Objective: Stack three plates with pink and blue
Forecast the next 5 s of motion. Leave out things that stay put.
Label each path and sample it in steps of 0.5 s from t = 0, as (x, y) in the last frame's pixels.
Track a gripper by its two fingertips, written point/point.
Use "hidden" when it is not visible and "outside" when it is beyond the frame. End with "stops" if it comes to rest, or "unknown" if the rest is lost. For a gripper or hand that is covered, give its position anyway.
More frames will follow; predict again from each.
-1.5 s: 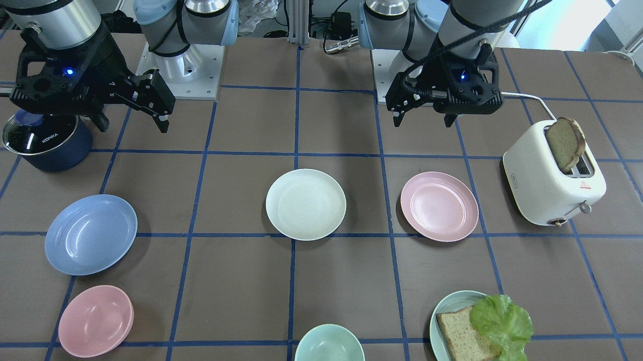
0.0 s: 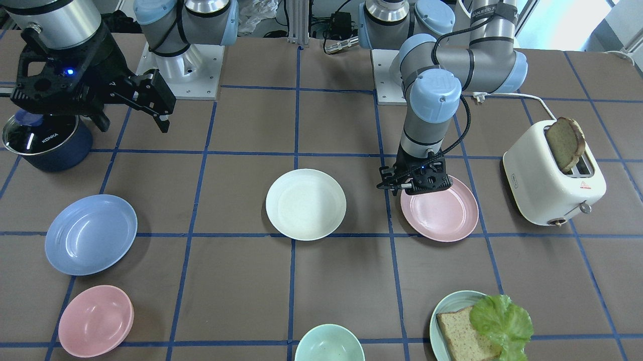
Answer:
pink plate: (439, 207) (439, 207) (439, 207) (439, 207) (440, 208) (444, 212) (444, 215) (431, 219) (407, 222) (384, 217) (362, 210)
robot's left gripper: (415, 189)/(394, 192) (418, 204)/(400, 207) (417, 213)/(401, 215) (415, 214)/(403, 216) (413, 214)/(404, 216) (409, 215)/(408, 216) (405, 216)/(404, 216) (390, 215)/(389, 216) (363, 216)/(362, 216) (334, 218)/(332, 218) (309, 214)/(308, 214)

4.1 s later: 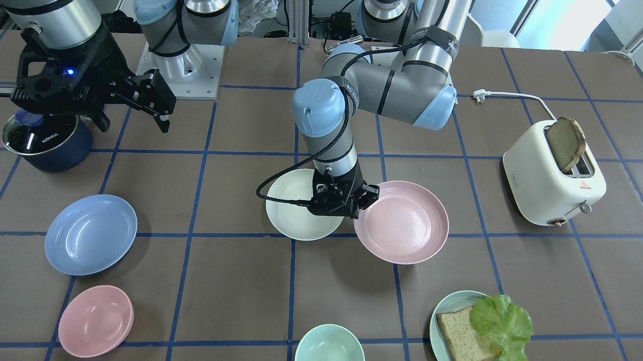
pink plate: (401, 223) (379, 216) (356, 209) (335, 202) (320, 195) (313, 197) (306, 199) stops
robot's left gripper: (356, 216)/(355, 216) (326, 218)/(325, 219) (307, 212)/(305, 212) (292, 206)/(291, 206) (280, 203)/(279, 203) (274, 204)/(273, 204) (266, 209)/(265, 209) stops
robot's right gripper: (165, 128)/(110, 128) (165, 128)/(110, 128) (165, 128)/(110, 128) (165, 128)/(110, 128) (165, 128)/(111, 128) (165, 128)/(111, 128) (165, 128)/(111, 128) (165, 128)/(111, 128) (165, 129)/(111, 128) (160, 133)/(106, 133) (148, 136)/(93, 135)

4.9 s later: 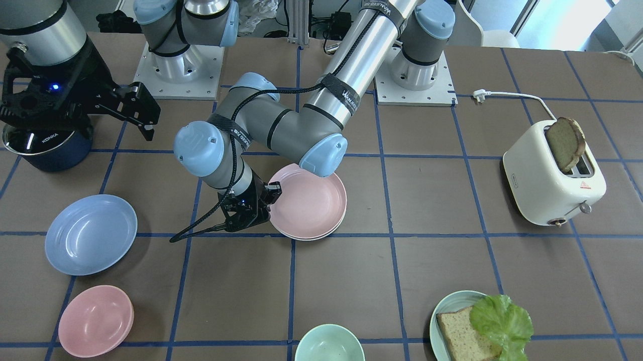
blue plate: (91, 235) (91, 235) (91, 235) (91, 235) (91, 235) (91, 235) (91, 235) (91, 235) (91, 228) (118, 220) (152, 213)
robot's left gripper: (268, 210)/(267, 210) (278, 205)/(259, 211) (291, 189)/(256, 200) (314, 184)/(274, 196) (344, 180)/(299, 191) (377, 168)/(329, 177) (414, 156)/(362, 162) (441, 137)/(387, 142) (460, 121)/(405, 121) (449, 117)/(395, 111) (460, 115)/(406, 112)
robot's right gripper: (149, 136)/(94, 135) (146, 138)/(92, 136) (120, 156)/(67, 158) (86, 201)/(37, 208) (48, 231)/(3, 243) (43, 242)/(4, 256) (53, 242)/(27, 252) (55, 241)/(40, 247) (50, 238)/(49, 239) (54, 224)/(53, 225) (79, 218)/(77, 218)

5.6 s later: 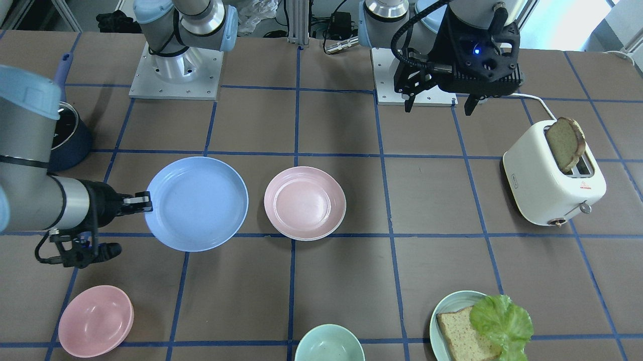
blue plate: (197, 204) (250, 205) (287, 206) (294, 205) (300, 204) (304, 203) stops
robot's left gripper: (464, 111)/(409, 109) (460, 99)/(407, 97) (458, 104)/(407, 102) (459, 107)/(408, 105) stops
robot's right gripper: (150, 205)/(149, 206) (215, 202)/(213, 202) (247, 201)/(245, 202) (258, 197)/(256, 197) (262, 197)/(260, 197) (270, 201)/(248, 204) (254, 202)/(211, 208) (210, 190)/(156, 193) (181, 167)/(122, 170) (166, 154)/(109, 156) (159, 153)/(102, 155)

